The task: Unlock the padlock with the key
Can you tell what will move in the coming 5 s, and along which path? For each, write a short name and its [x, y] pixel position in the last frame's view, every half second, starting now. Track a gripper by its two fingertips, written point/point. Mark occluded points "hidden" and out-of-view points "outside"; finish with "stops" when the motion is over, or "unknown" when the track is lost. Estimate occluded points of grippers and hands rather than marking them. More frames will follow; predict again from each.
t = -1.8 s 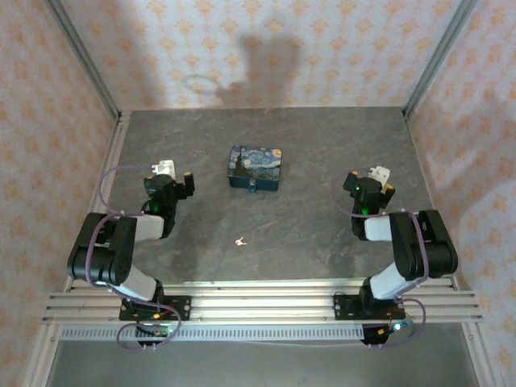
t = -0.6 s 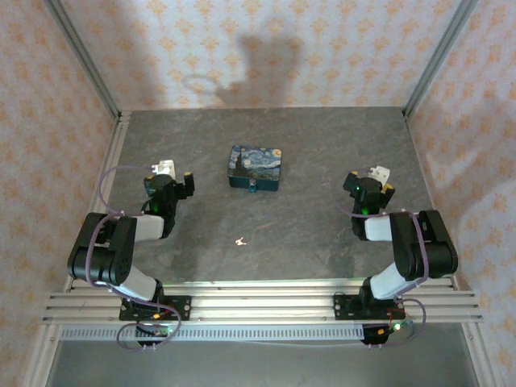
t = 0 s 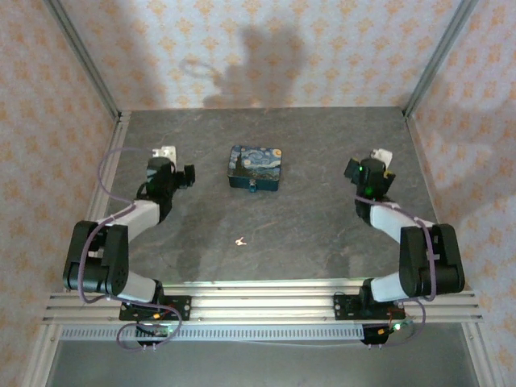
blue Starry Night tin box: [255, 168] [255, 168] [257, 167] [263, 167] [268, 168] stops
small blue padlock: [252, 188] [252, 188] [256, 188] [264, 188] [268, 189] stops
robot's left gripper: [162, 167]/[187, 166] [205, 154]/[221, 153] [227, 168]/[235, 167] [239, 169]/[247, 169] [224, 170]/[237, 170] [210, 226]/[220, 227] [217, 242]/[226, 240] [231, 240]/[238, 238] [235, 243]/[241, 241] [238, 240]/[238, 240] [239, 234]/[239, 234]
robot's right gripper: [358, 163]/[383, 172] [306, 150]/[322, 158] [276, 165]/[290, 170] [280, 164]/[295, 170] [286, 159]/[302, 165] [269, 207]/[284, 209] [267, 214]/[281, 216] [269, 215]/[283, 216] [274, 216]/[288, 218] [275, 215]/[289, 217] [279, 215]/[292, 218]

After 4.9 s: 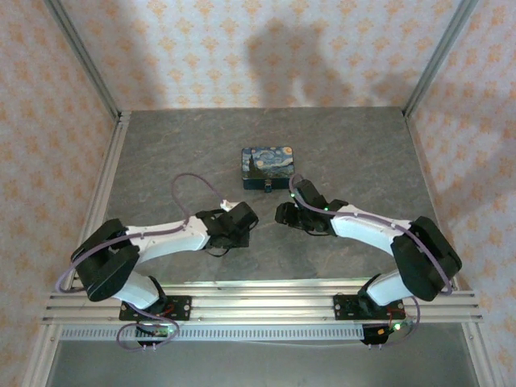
small silver keys: hidden hidden [261, 211] [262, 210] [263, 209] [263, 208] [265, 203] hidden hidden hidden [260, 187]
robot's left gripper: [239, 236]/[239, 236] [244, 223]/[244, 223] [257, 208]/[257, 208] [258, 208]/[258, 208] [258, 208]/[258, 208] [259, 208]/[259, 208] [255, 206]/[260, 207] [227, 198]/[250, 209] [238, 183]/[248, 189] [253, 180]/[256, 185] [254, 184]/[256, 189]
robot's right gripper: [279, 215]/[292, 219] [274, 208]/[283, 212] [265, 201]/[269, 204] [264, 201]/[268, 203] [265, 199]/[269, 202] [265, 203]/[266, 204] [267, 202]/[267, 202] [277, 184]/[278, 183] [263, 189]/[263, 189] [259, 182]/[259, 182] [258, 181]/[258, 181]

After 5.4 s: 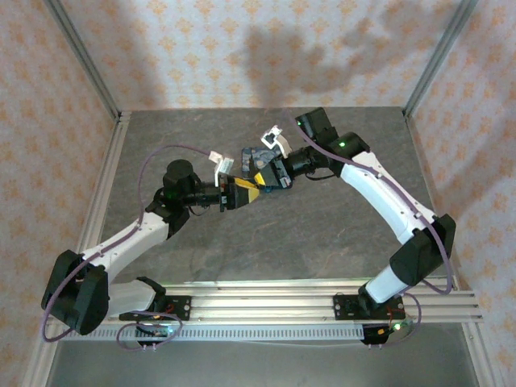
small silver keys: [260, 188] [260, 187] [256, 186] [254, 188] [252, 190] [253, 190] [253, 187] [254, 180] stops
robot's left gripper: [257, 188]/[259, 192] [257, 190]/[257, 190] [254, 187]/[254, 187] [253, 188]/[253, 188] [251, 192]/[251, 192] [251, 193]/[251, 193] [248, 186]/[251, 189] [249, 179]/[251, 180] [248, 174]/[250, 175] stops
robot's right gripper: [257, 180]/[257, 179] [256, 179]/[257, 179] [251, 180]/[256, 177] [251, 169]/[258, 170] [246, 176]/[252, 177] [246, 182]/[246, 182] [251, 176]/[251, 176] [251, 170]/[251, 170] [251, 168]/[251, 168] stops

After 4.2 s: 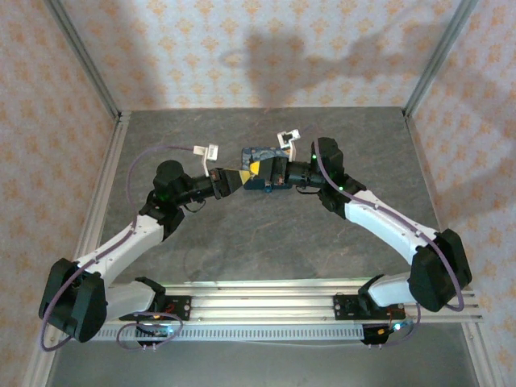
robot's left gripper: [247, 173]/[249, 174] [248, 171]/[250, 172] [249, 171]/[249, 171] [250, 176]/[250, 176] [250, 183]/[250, 183] [251, 183]/[251, 183] [252, 179]/[254, 180] [252, 177]/[254, 178] [254, 178]/[254, 178] [248, 183]/[248, 183] [232, 176]/[232, 176]
robot's right gripper: [251, 167]/[252, 167] [249, 167]/[250, 167] [249, 165]/[249, 165] [248, 167]/[249, 168] [252, 168]/[256, 169] [253, 177]/[254, 177] [254, 174]/[254, 174] [255, 171]/[255, 171] [255, 170]/[255, 170] [263, 165]/[271, 168] [269, 190]/[283, 192]

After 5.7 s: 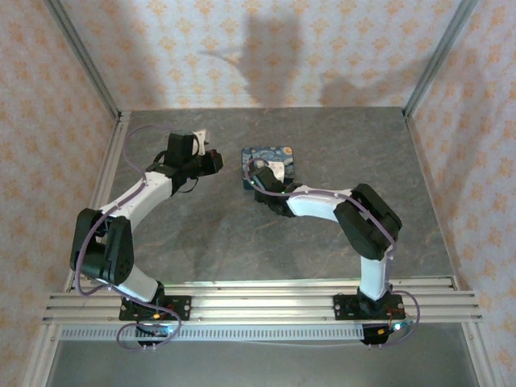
blue Starry Night tin box: [268, 168] [268, 168] [268, 167] [268, 166] [268, 168] [265, 169] [270, 172] [263, 178] [254, 188] [254, 189] [259, 182]
small blue padlock: hidden hidden hidden hidden hidden hidden hidden hidden [241, 211] [246, 208] [255, 202]
robot's left gripper: [222, 160]/[222, 160] [222, 159]/[222, 159] [222, 163]/[222, 163] [222, 170]/[222, 170] [222, 184]/[222, 184] [236, 202]/[236, 202] [245, 203]/[245, 203] [254, 193]/[254, 193] [236, 187]/[236, 187] [209, 183]/[210, 183] [224, 188]/[224, 188]
robot's right gripper: [262, 188]/[277, 188] [264, 190]/[278, 190] [261, 187]/[275, 187] [267, 186]/[269, 186] [266, 191]/[268, 191] [261, 182]/[263, 182] [265, 176]/[267, 177] [265, 179]/[266, 179] [269, 182]/[269, 182] [246, 210]/[246, 210] [270, 201]/[270, 201]

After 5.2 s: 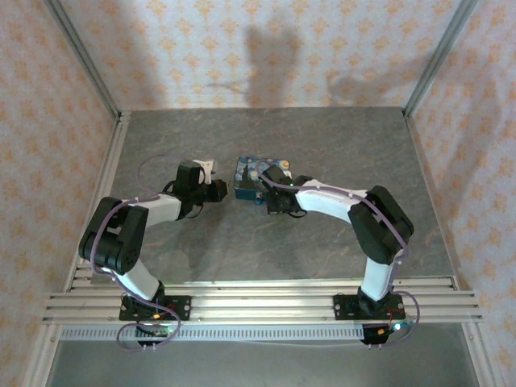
blue Starry Night tin box: [261, 179] [261, 179] [261, 179] [261, 179] [261, 178] [261, 176] [261, 174] [262, 174] [267, 176] [272, 177] [278, 179]
robot's left gripper: [227, 187]/[227, 187] [225, 188]/[225, 188] [225, 188]/[225, 188] [224, 188]/[224, 188] [224, 189]/[224, 189] [223, 191]/[223, 191] [223, 191]/[223, 191] [224, 194]/[224, 194] [238, 204]/[239, 204] [250, 210]/[250, 210] [257, 200]/[258, 200]
robot's right gripper: [280, 204]/[280, 204] [257, 206]/[273, 205] [256, 204]/[272, 204] [253, 199]/[267, 200] [253, 200]/[267, 201] [255, 198]/[265, 199] [258, 197]/[263, 197] [254, 197]/[259, 197] [263, 193]/[267, 195] [265, 191]/[269, 194] [266, 190]/[270, 193]

